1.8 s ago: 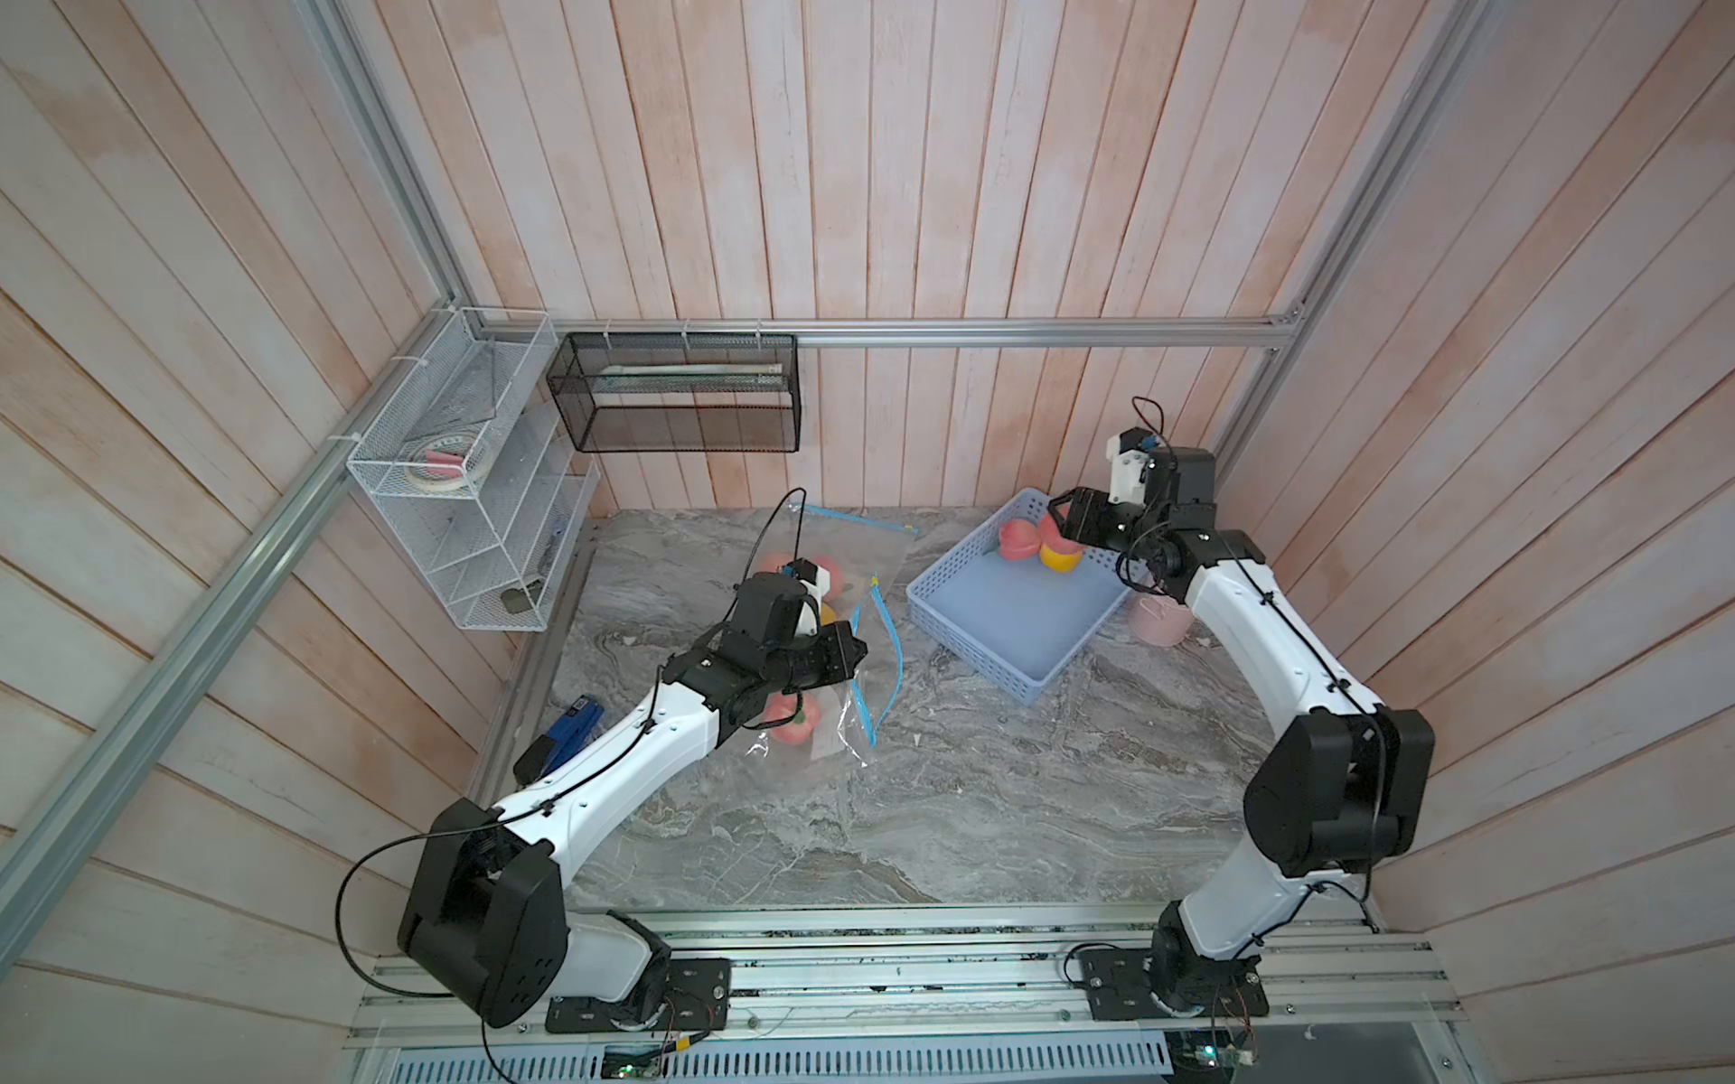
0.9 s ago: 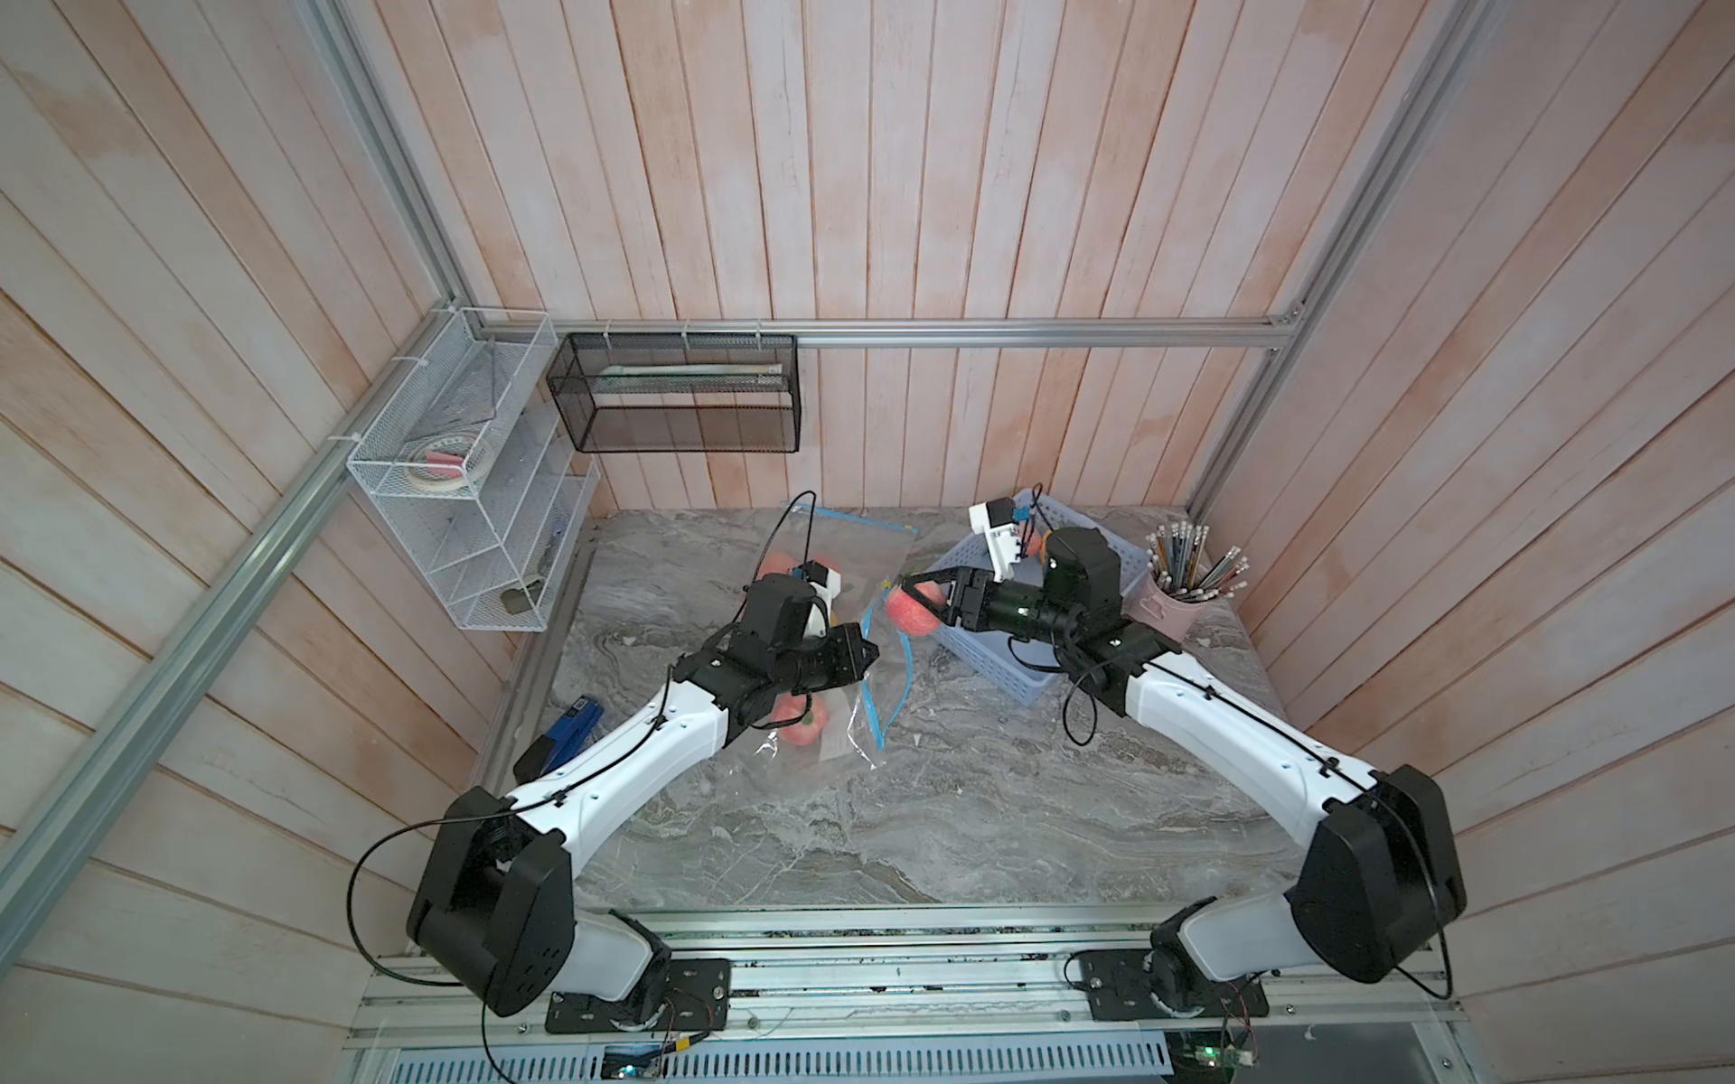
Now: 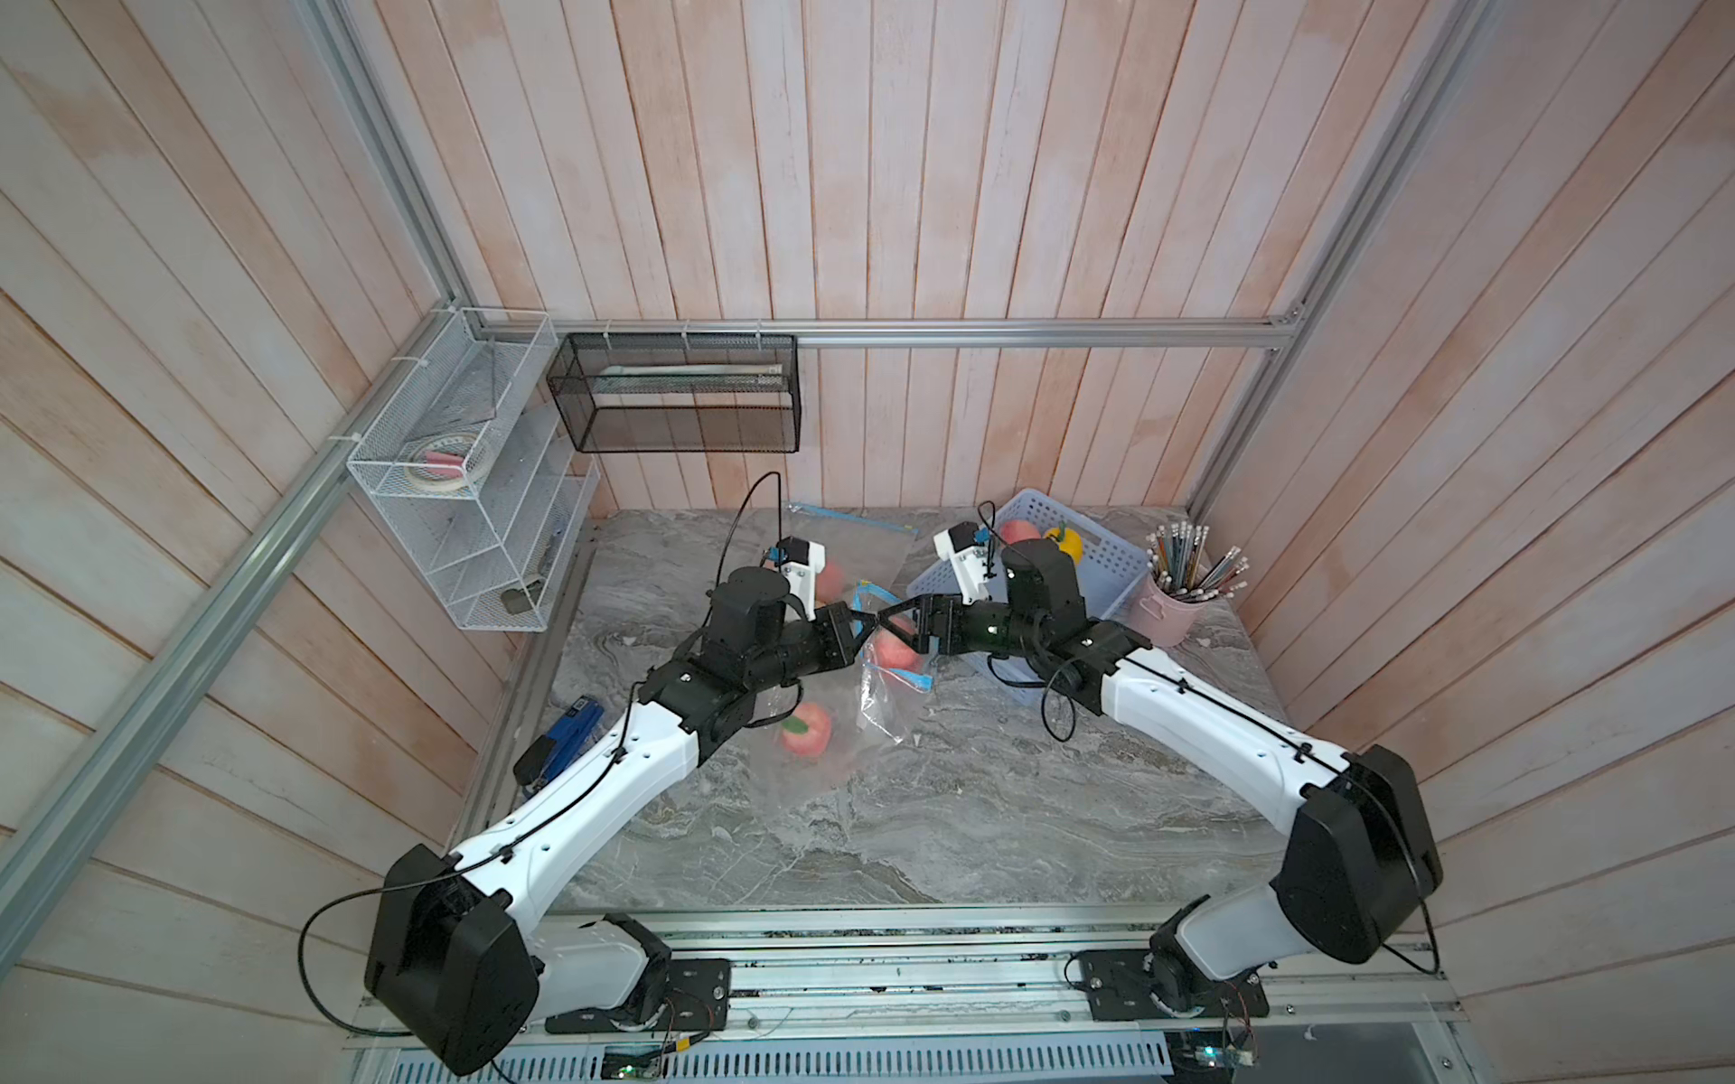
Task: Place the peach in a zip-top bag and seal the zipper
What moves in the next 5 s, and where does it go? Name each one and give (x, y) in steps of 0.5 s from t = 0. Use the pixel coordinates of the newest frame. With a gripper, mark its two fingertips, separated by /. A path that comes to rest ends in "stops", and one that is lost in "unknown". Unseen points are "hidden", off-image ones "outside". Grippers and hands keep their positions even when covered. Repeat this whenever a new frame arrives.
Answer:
pink peach: (897, 645) (808, 740) (794, 748) (794, 748) (794, 748) (794, 751) (792, 753) (794, 753) (827, 751) (841, 751) (845, 746)
yellow bell pepper: (1063, 547) hidden (1063, 547) (1063, 549) (1063, 558) (1055, 561) (1038, 564) (1020, 543) (964, 574) (932, 598) (927, 612)
pale pink peach: (1017, 539) (1017, 539) (1017, 539) (1020, 539) (1022, 539) (1011, 542) (1000, 553) (1021, 578) hidden hidden (1033, 569)
pink peach with green leaf: (805, 729) (808, 710) (800, 710) (800, 710) (800, 710) (797, 710) (797, 710) (799, 712) (834, 708) (850, 709) (853, 706)
robot's right gripper: (880, 616)/(914, 614) (939, 567)/(979, 569) (1035, 547)/(1090, 562) (1047, 543)/(1092, 553) (1049, 538)/(1089, 545) (1034, 551)/(1072, 557) (1022, 552)/(1054, 563) (1014, 527)/(1030, 536) (962, 576)/(963, 567) (920, 608)/(927, 593) (919, 622)/(939, 603)

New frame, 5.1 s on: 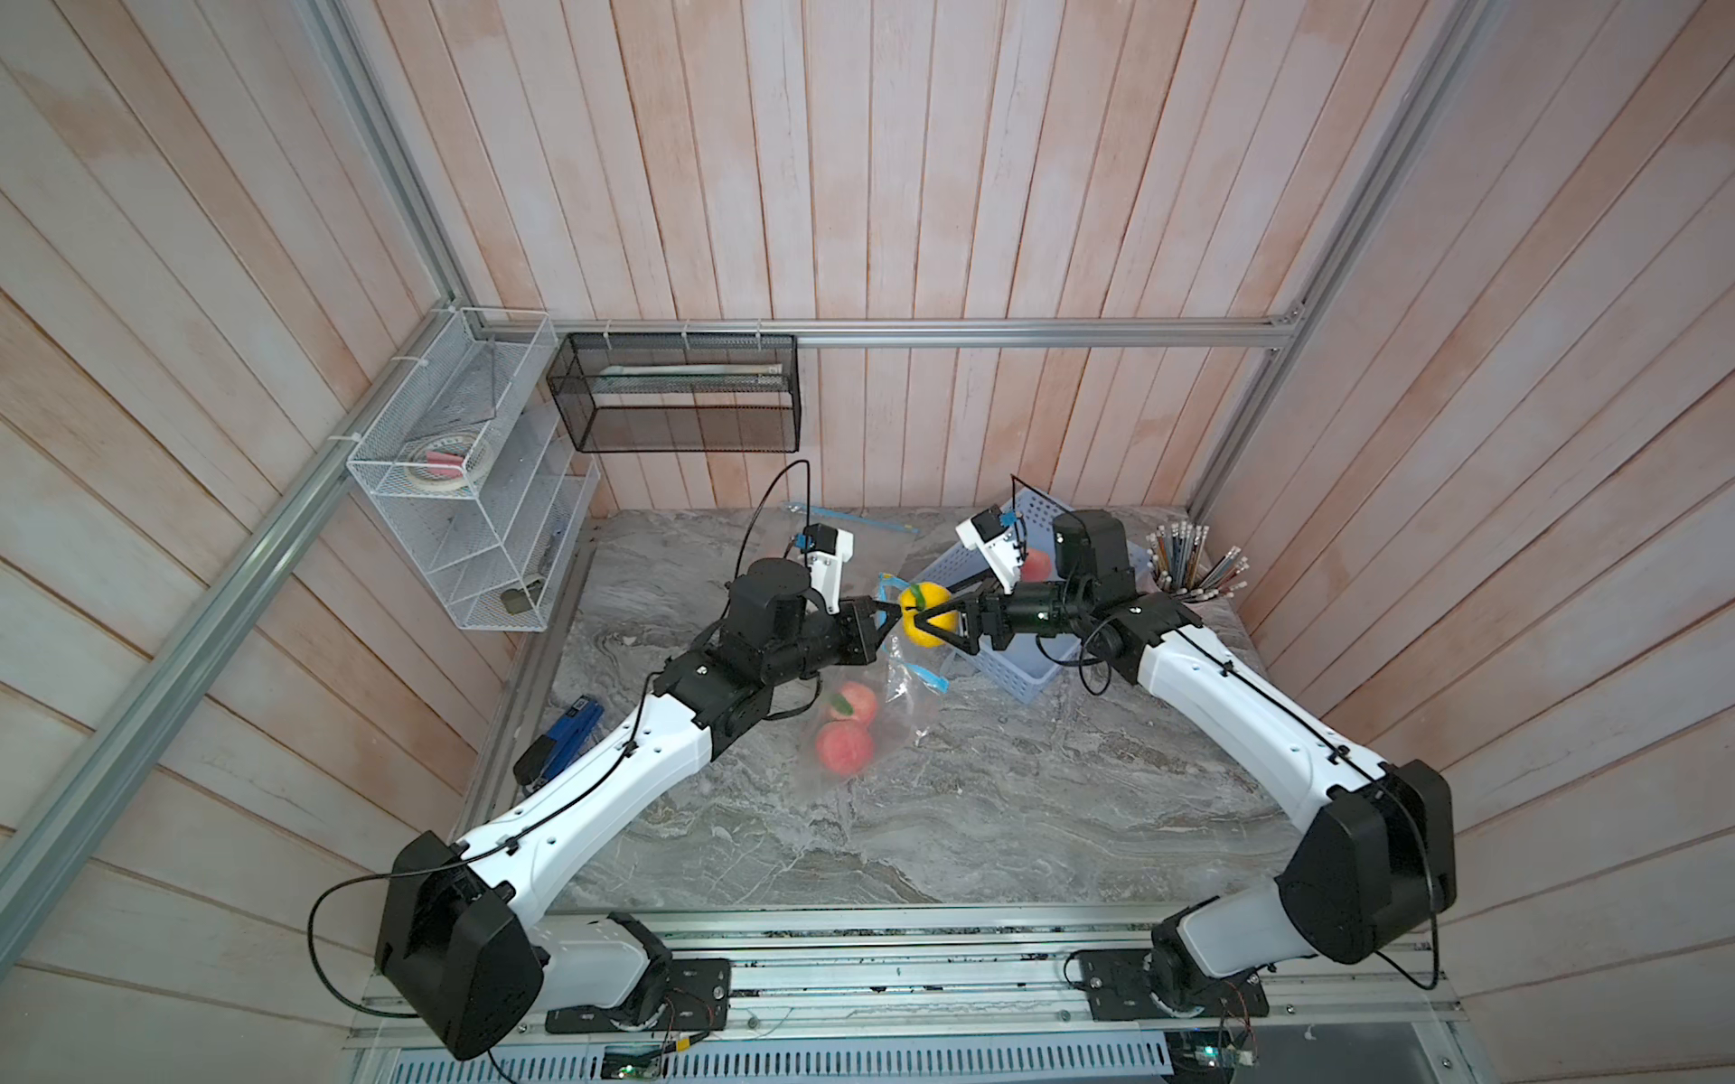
yellow bell pepper: (927, 615) (918, 629) (912, 647) (898, 668) (882, 689) (865, 711) stops
pale pink peach: (1033, 569) (1031, 567) (1030, 566) (1030, 566) (1030, 566) (1030, 566) (1032, 580) (1030, 587) (1026, 571) (1007, 533) (933, 583)
robot's left gripper: (899, 612)/(900, 612) (892, 613)/(892, 613) (890, 611)/(890, 611) (867, 607)/(868, 607) (860, 610)/(861, 610) (869, 617)/(870, 617) (870, 617)/(870, 617) (870, 619)/(870, 619) (871, 622)/(872, 622) (886, 630)/(887, 630) (888, 627)/(889, 627)
robot's right gripper: (916, 620)/(939, 598) (948, 576)/(981, 558) (927, 597)/(963, 578) (951, 576)/(994, 563) (1035, 554)/(1085, 570) (1025, 537)/(1071, 554) (1011, 552)/(1046, 568) (1008, 579)/(1041, 594) (1013, 558)/(1042, 570) (986, 530)/(1012, 528) (910, 597)/(934, 576)

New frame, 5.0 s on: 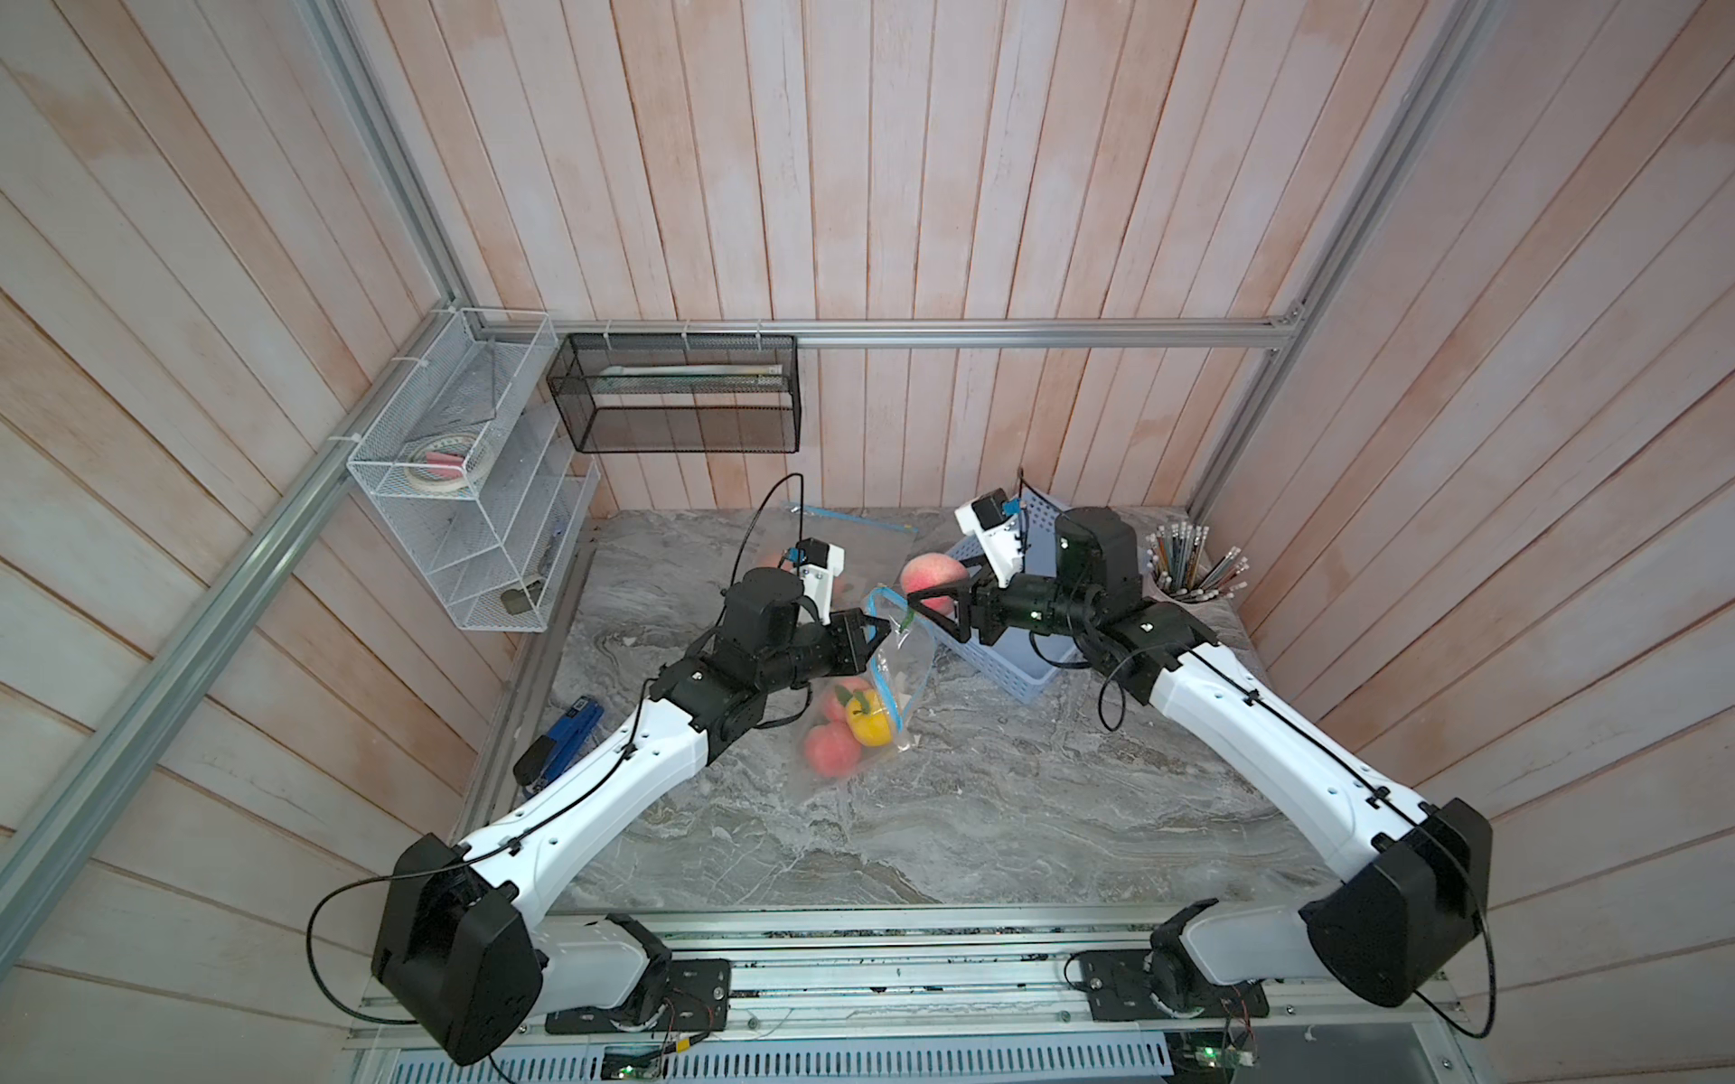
clear zip-top bag with blue zipper: (859, 688) (857, 686) (857, 683) (850, 678) (846, 677) (848, 675) (847, 672) (841, 666) (831, 659) (831, 649) (863, 644)
pink peach: (832, 751) (835, 745) (838, 743) (826, 743) (816, 740) (827, 740) (836, 738) (840, 733) (834, 725) (819, 717) (862, 712)
yellow bell pepper: (867, 718) (867, 710) (867, 705) (861, 705) (854, 702) (858, 700) (862, 695) (863, 686) (851, 674) (836, 661) (866, 657)
pale pink peach: (933, 583) (908, 599) (903, 596) (901, 621) (892, 637) (883, 644) (858, 673) (839, 689) (832, 682) (828, 680) (871, 679)
pink peach with green leaf: (843, 707) (843, 699) (843, 696) (834, 699) (821, 699) (828, 699) (831, 702) (831, 701) (823, 695) (813, 688) (837, 683)
robot's left gripper: (888, 627)/(889, 627) (880, 618)/(881, 618) (877, 614)/(877, 614) (870, 610)/(870, 610) (865, 609)/(865, 608) (863, 605)/(864, 605) (859, 600)/(859, 600) (816, 580)/(817, 580) (809, 577)/(810, 576) (811, 578)/(815, 572) (775, 597)/(810, 566)
robot's right gripper: (910, 597)/(934, 576) (889, 632)/(921, 599) (894, 620)/(922, 591) (901, 633)/(922, 609) (888, 647)/(921, 611) (908, 605)/(946, 585) (899, 610)/(943, 586) (895, 680)/(930, 644) (857, 647)/(890, 614) (878, 627)/(879, 627) (942, 597)/(943, 596)

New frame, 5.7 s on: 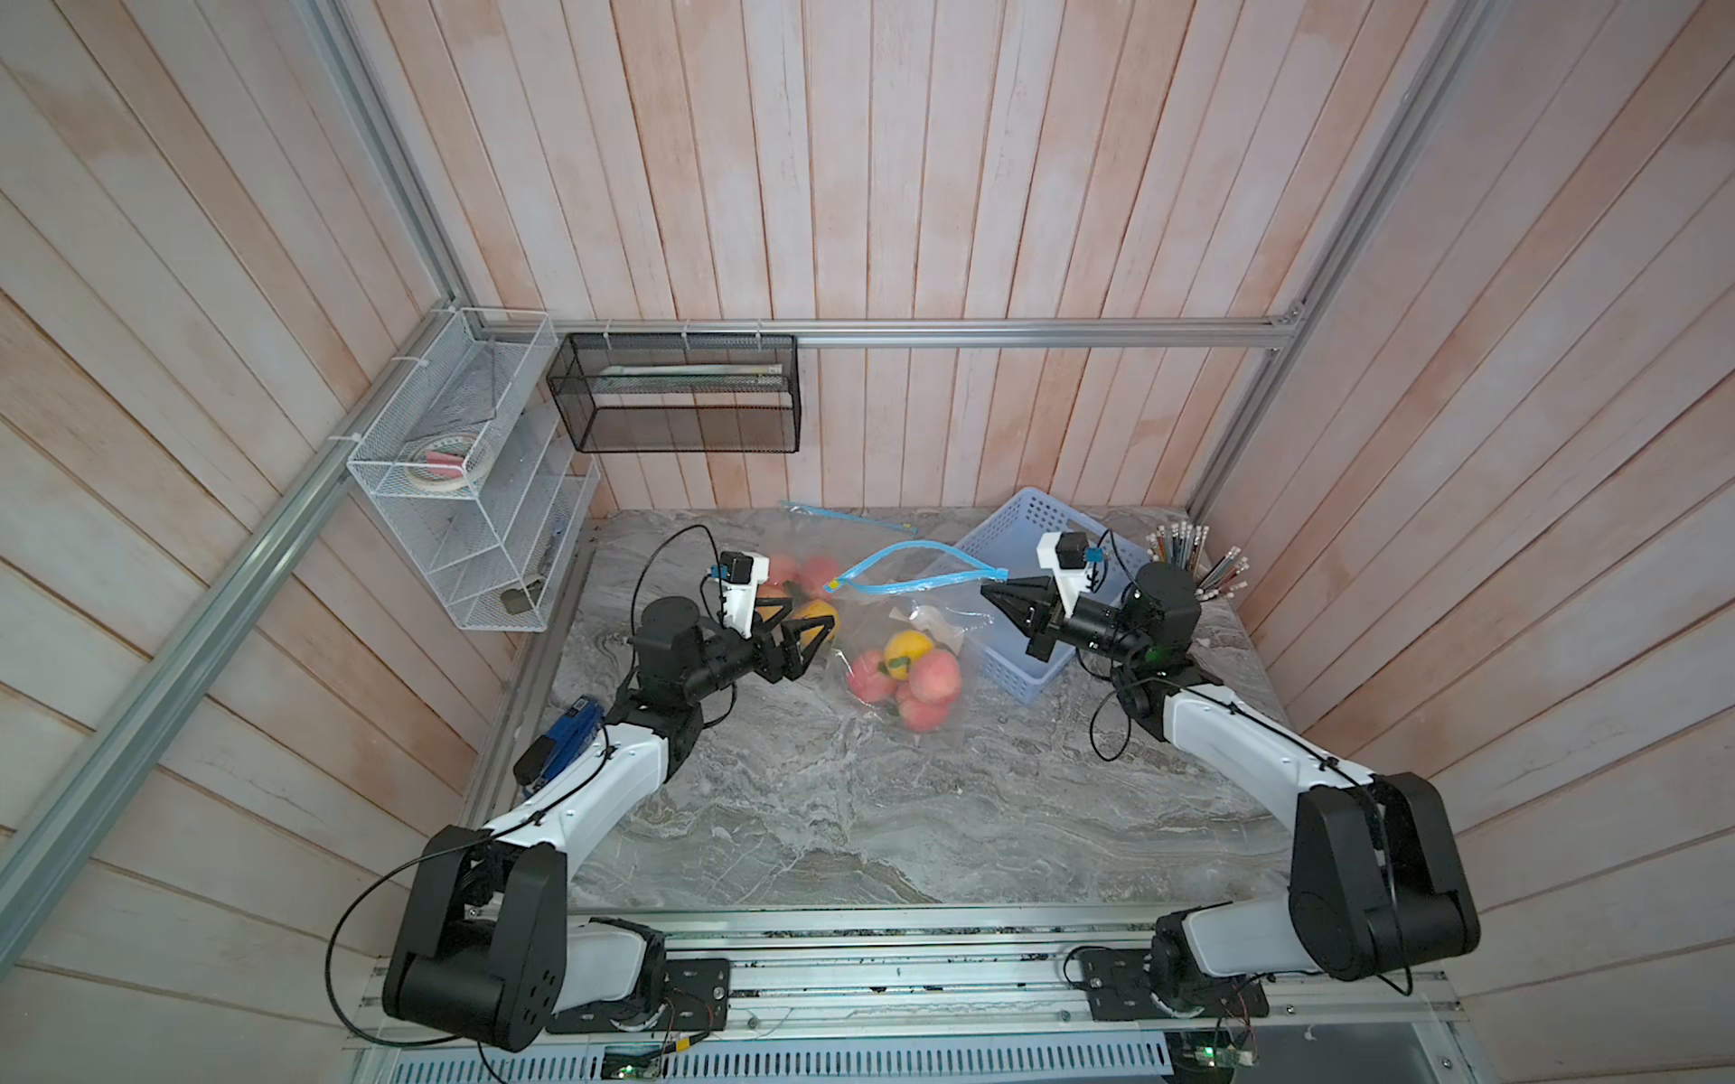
yellow bell pepper: (908, 653) (908, 655) (902, 658) (900, 662) (900, 666) (898, 669) (890, 670) stops
pink peach with green leaf: (870, 677) (870, 680) (866, 685) (866, 691) (869, 697) (868, 702) (855, 702) (846, 700) stops
robot's left gripper: (795, 602)/(832, 620) (820, 594)/(842, 620) (833, 595)/(837, 600) (821, 570)/(822, 571) (847, 601)/(847, 601) (847, 591)/(847, 592) (850, 591)/(850, 592) (847, 585)/(848, 586) (848, 579)/(848, 579) (843, 569)/(854, 593) (842, 570)/(855, 603)
robot's right gripper: (982, 589)/(983, 588) (979, 596)/(979, 595) (979, 597)/(979, 596) (1010, 574)/(1010, 574) (1011, 596)/(1032, 576) (1007, 569)/(1047, 523) (905, 580)/(929, 512) (890, 581)/(910, 516) (883, 594)/(895, 541) (893, 584)/(893, 583) (897, 582)/(897, 581)

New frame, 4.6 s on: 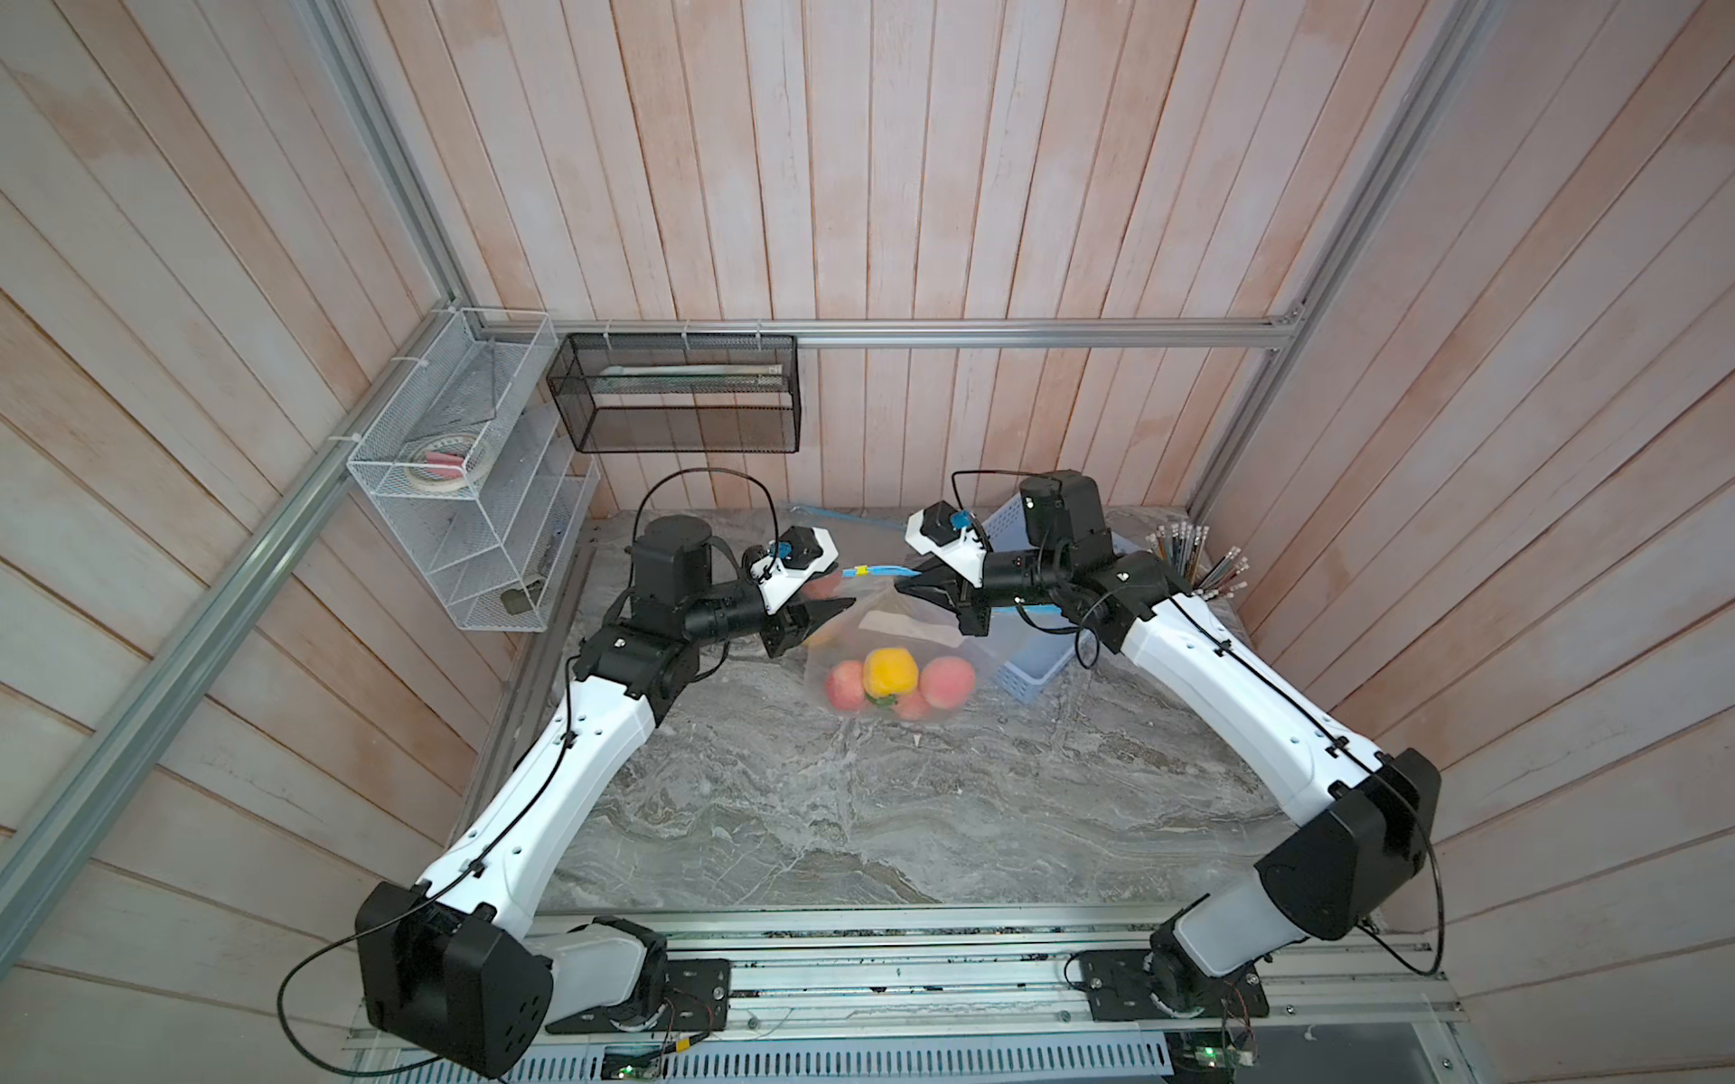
clear zip-top bag with blue zipper: (897, 642) (892, 645) (895, 650) (897, 653) (900, 657) (900, 659) (895, 657) (883, 656) (873, 661) (886, 680) (872, 658)
pink peach: (908, 699) (897, 710) (900, 713) (903, 715) (903, 718) (903, 718) (900, 718) (885, 717) (867, 721) (892, 740) (888, 720)
yellow bell pepper: (889, 672) (881, 680) (883, 688) (884, 694) (884, 696) (884, 694) (881, 694) (866, 692) (849, 696) (867, 718) (858, 685)
pale pink peach: (946, 680) (938, 691) (939, 693) (941, 694) (941, 694) (941, 694) (938, 697) (924, 698) (908, 702) (930, 713) (917, 681)
pink peach with green leaf: (849, 686) (835, 694) (838, 703) (840, 710) (843, 717) (841, 712) (839, 708) (825, 705) (808, 710) (830, 740) (828, 721)
robot's left gripper: (837, 568)/(853, 600) (846, 571)/(856, 599) (858, 581)/(859, 583) (862, 586)/(862, 587) (863, 591)/(863, 591) (863, 593)/(863, 594) (856, 592)/(856, 593) (829, 574)/(830, 575) (802, 579)/(802, 579) (799, 605)/(799, 606) (740, 574)/(785, 589)
robot's right gripper: (896, 588)/(896, 586) (897, 583)/(897, 582) (895, 590)/(896, 588) (885, 598)/(889, 564) (870, 596)/(871, 563) (868, 589)/(868, 584) (885, 591)/(886, 589) (947, 596)/(947, 595) (999, 616)/(999, 615) (1011, 613)/(1012, 612) (982, 591)/(992, 581)

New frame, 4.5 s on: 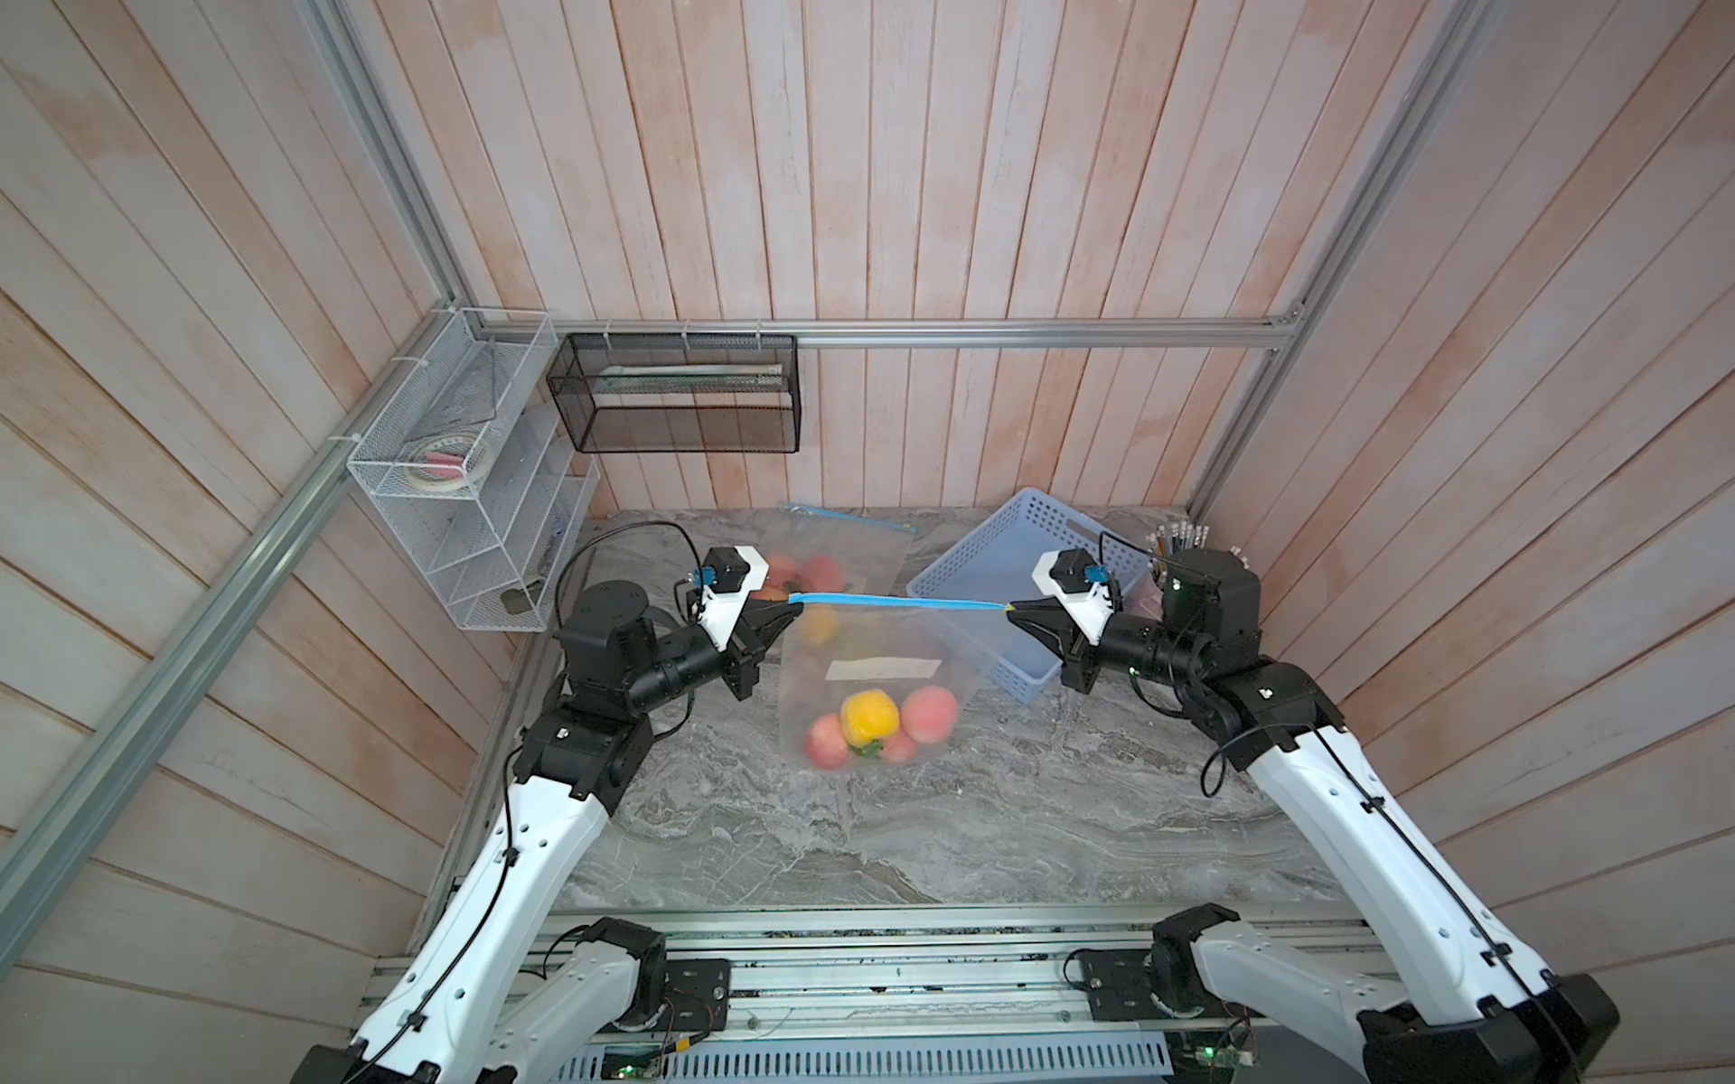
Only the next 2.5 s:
clear zip-top bag with blue zipper: (886, 680) (872, 658) (865, 646) stops
yellow bell pepper: (867, 718) (858, 685) (854, 669) stops
pale pink peach: (930, 713) (917, 681) (908, 667) stops
robot's left gripper: (799, 605)/(799, 606) (740, 574)/(785, 589) (622, 629)/(693, 610) (587, 695)/(656, 666) (602, 684)/(670, 667) (622, 662)/(687, 653)
robot's right gripper: (1011, 613)/(1012, 612) (982, 591)/(992, 581) (1082, 575)/(1152, 576) (1164, 678)/(1233, 711) (1136, 669)/(1205, 689) (1130, 656)/(1198, 673)

